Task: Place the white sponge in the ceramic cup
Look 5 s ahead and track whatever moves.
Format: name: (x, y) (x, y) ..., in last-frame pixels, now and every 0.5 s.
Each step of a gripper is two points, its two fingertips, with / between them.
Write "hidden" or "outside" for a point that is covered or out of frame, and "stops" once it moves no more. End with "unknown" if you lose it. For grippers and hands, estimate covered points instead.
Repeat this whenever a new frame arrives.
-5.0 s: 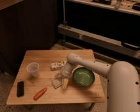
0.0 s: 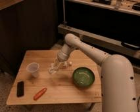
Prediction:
white sponge: (53, 69) (51, 69) (49, 69) (47, 69) (45, 69) (43, 69) (41, 69) (40, 69) (38, 69) (36, 70) (35, 70)
robot's right gripper: (54, 68)/(53, 67) (53, 66)/(51, 64) (48, 67)/(47, 65) (45, 66)/(43, 65) (42, 66)/(41, 65) (41, 66)/(39, 65) (40, 66)/(38, 65) (38, 67)/(37, 65) (38, 67)/(36, 66) (37, 68)/(35, 66) (36, 68)/(34, 66)

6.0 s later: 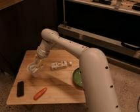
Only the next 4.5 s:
robot's right gripper: (36, 66)/(34, 64) (37, 64)/(35, 62) (38, 63)/(37, 60) (38, 63)/(37, 61) (37, 63)/(36, 61) (35, 64)/(34, 61) (34, 64)/(33, 62) (34, 64)/(33, 62) stops

